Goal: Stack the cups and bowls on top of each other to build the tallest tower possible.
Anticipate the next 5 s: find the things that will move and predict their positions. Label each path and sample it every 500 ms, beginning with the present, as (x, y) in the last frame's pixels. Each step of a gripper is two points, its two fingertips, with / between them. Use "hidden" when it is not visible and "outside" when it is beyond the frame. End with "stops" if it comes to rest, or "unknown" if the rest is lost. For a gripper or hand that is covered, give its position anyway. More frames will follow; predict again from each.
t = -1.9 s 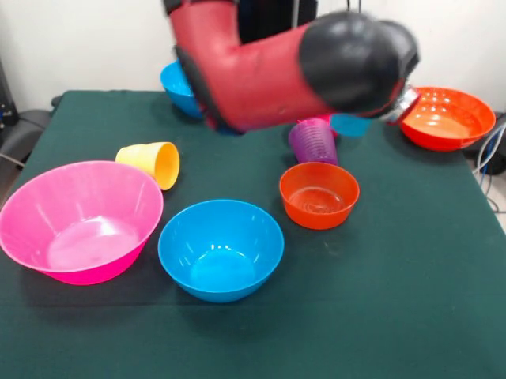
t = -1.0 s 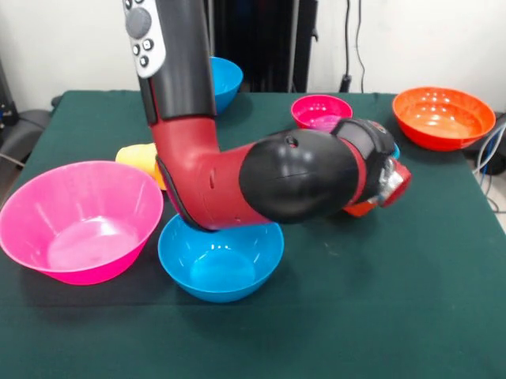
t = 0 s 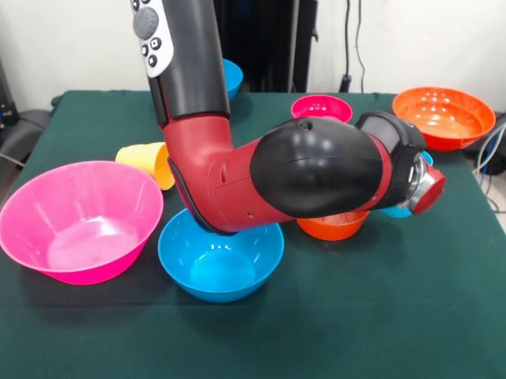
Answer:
light blue cup: (403, 183) (387, 181) (358, 176) (319, 160) (312, 142) (344, 148) (357, 157) (362, 160) (360, 167) (335, 186) (310, 199)
small orange bowl: (332, 207) (329, 206) (328, 206) (329, 205) (329, 205) (329, 205) (344, 188) (351, 180) (347, 184) (325, 206) (315, 218)
purple ribbed cup: (324, 144) hidden hidden hidden (266, 151) (270, 150) (278, 149) (285, 148) (284, 148) hidden hidden
gripper: (431, 178)/(431, 178) (419, 180)/(419, 180) (388, 178)/(388, 178) (343, 164)/(343, 164) (330, 139)/(330, 139) (367, 146)/(367, 146) (384, 153)/(384, 153) (387, 159)/(387, 159) (386, 165)/(386, 165) (367, 184)/(367, 184) (343, 198)/(343, 198)

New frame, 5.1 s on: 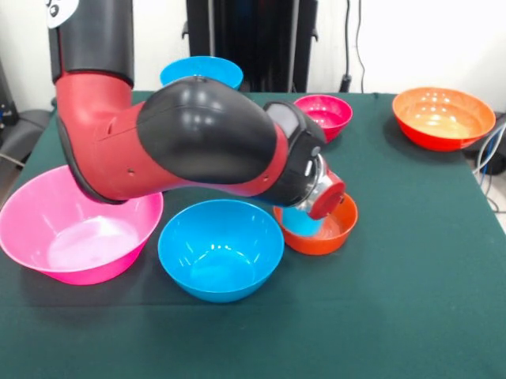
light blue cup: (306, 201) (303, 173) (307, 151) (324, 156) (343, 168) (346, 172) (335, 172) (308, 177) (288, 178) (240, 164) (198, 137)
small orange bowl: (315, 220) (301, 211) (295, 195) (311, 177) (320, 183) (321, 185) (315, 187) (289, 191) (266, 194) (245, 194) (241, 195)
gripper: (337, 199)/(337, 199) (322, 176)/(322, 176) (332, 143)/(332, 143) (345, 165)/(345, 165) (365, 191)/(365, 191) (369, 196)/(369, 196) (358, 188)/(358, 188) (331, 187)/(331, 187) (313, 187)/(313, 187) (273, 166)/(273, 166) (230, 135)/(230, 135)

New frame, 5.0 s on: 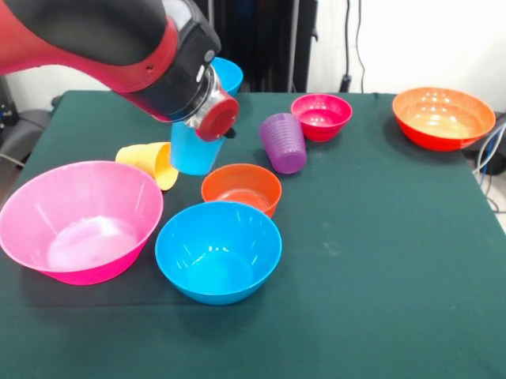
light blue cup: (198, 137) (210, 140) (251, 125) (260, 135) (258, 156) (258, 163) (259, 162) (260, 163) (255, 168) (256, 168) (266, 167)
small orange bowl: (241, 195) (241, 195) (241, 195) (243, 194) (251, 192) (251, 188) (249, 181) (246, 180) (247, 181) (253, 180) (255, 179)
gripper: (230, 135)/(230, 135) (238, 138)/(238, 138) (281, 121)/(281, 121) (287, 131)/(287, 131) (284, 156)/(284, 156) (285, 165)/(285, 165) (289, 167)/(289, 167) (298, 182)/(282, 170) (291, 208)/(274, 194) (280, 216)/(264, 201) (266, 179)/(249, 165)

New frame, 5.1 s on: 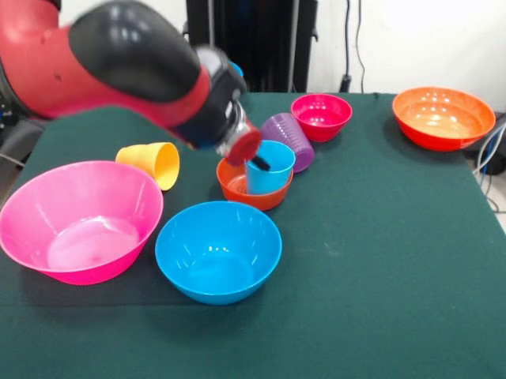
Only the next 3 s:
gripper: (264, 167)/(246, 153) (268, 113)/(249, 99) (271, 29)/(250, 16) (264, 9)/outside (285, 57)/(257, 44) (324, 84)/(294, 74) (338, 129)/(308, 121)

